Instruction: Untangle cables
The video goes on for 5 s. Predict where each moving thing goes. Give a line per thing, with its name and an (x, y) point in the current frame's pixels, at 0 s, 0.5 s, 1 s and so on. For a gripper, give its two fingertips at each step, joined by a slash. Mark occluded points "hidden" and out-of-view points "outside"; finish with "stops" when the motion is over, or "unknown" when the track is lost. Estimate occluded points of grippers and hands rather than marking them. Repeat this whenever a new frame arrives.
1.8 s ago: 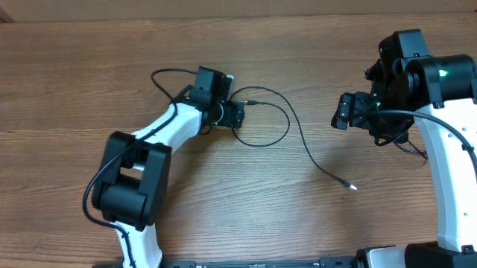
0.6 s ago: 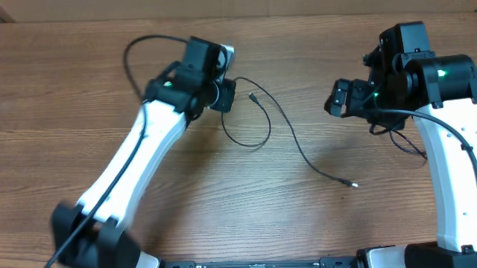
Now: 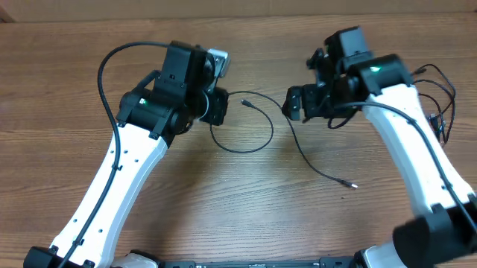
black cable with silver plug: (268, 132) (268, 132) (268, 132) (268, 132) (268, 132) (268, 132) (268, 132) (268, 132) (268, 132) (268, 132) (277, 131)
robot's left gripper: (216, 101)/(222, 103) (163, 119)/(175, 119) (138, 126)/(152, 122) (142, 133)/(153, 129) (139, 133)/(152, 129) (140, 135)/(151, 131) stops
robot's right gripper: (285, 112)/(320, 111) (245, 119)/(276, 114) (193, 110)/(226, 103) (206, 110)/(239, 108) (225, 69)/(261, 72) (205, 79)/(239, 85) (200, 103)/(231, 110) (200, 105)/(223, 111) (200, 111)/(217, 114) (218, 116)/(225, 117) (229, 121)/(229, 121)

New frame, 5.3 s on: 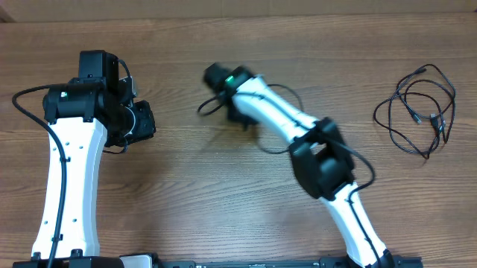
black cable with silver plug: (285, 129) (302, 126) (297, 132) (297, 132) (297, 132) (297, 132) (297, 132) (297, 133) (299, 133) (335, 122) (359, 111)
robot's right gripper: (260, 114)/(260, 114) (410, 67)/(410, 67) (412, 74)/(419, 78) (309, 84)/(340, 87) (246, 113)/(273, 105) (241, 111)/(261, 103) (248, 108)/(265, 107) (258, 110)/(261, 110) (265, 116)/(265, 116) (363, 58)/(363, 58) outside

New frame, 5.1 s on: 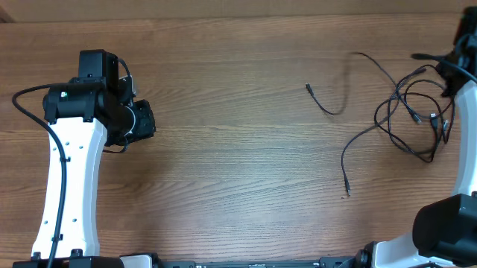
black cable with silver plug: (363, 109) (357, 110) (356, 110) (358, 109) (390, 115) (405, 129) (401, 139) (401, 139) (405, 134) (409, 127) (406, 127)
robot's right gripper: (465, 75)/(469, 79) (352, 80)/(380, 90) (332, 83)/(359, 87) (342, 89)/(342, 89) (459, 70)/(459, 70) (439, 84)/(465, 106) (379, 122)/(408, 140) (341, 143)/(364, 154) (357, 144)/(357, 144) (441, 73)/(443, 74) (429, 80)/(458, 101)

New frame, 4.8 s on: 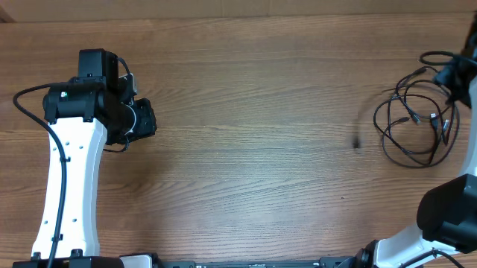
black cable with silver plug: (406, 127) (405, 127) (405, 127) (405, 127) (418, 124) stops
robot's left gripper: (145, 131)/(155, 128) (145, 130)/(155, 126) (145, 130)/(155, 126) (145, 130)/(155, 127) (145, 131)/(155, 127) (147, 132)/(157, 129) (146, 125)/(158, 120) (151, 127)/(191, 126) (141, 163)/(183, 161) (133, 171)/(176, 169) (127, 182)/(170, 179)
robot's right gripper: (449, 83)/(476, 104) (382, 79)/(412, 95) (339, 106)/(365, 113) (340, 130)/(346, 131) (415, 108)/(415, 108) (474, 110)/outside (409, 87)/(439, 109) (320, 103)/(354, 106) (320, 125)/(357, 130) (335, 134)/(375, 137) (341, 138)/(383, 140)

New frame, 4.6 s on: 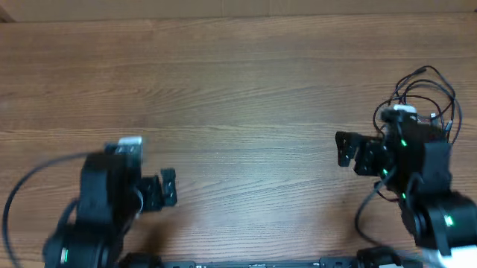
robot's left gripper: (130, 175)/(173, 173) (127, 184)/(170, 180) (127, 185)/(170, 181) (127, 185)/(170, 182) (128, 185)/(170, 182) (128, 185)/(170, 182) (128, 185)/(170, 182) (128, 185)/(170, 182) (128, 184)/(170, 181) (136, 163)/(176, 164) (130, 149)/(173, 152)
robot's right gripper: (339, 136)/(380, 139) (341, 137)/(382, 140) (343, 135)/(384, 138) (353, 132)/(398, 129) (349, 144)/(391, 138) (340, 150)/(380, 147) stops

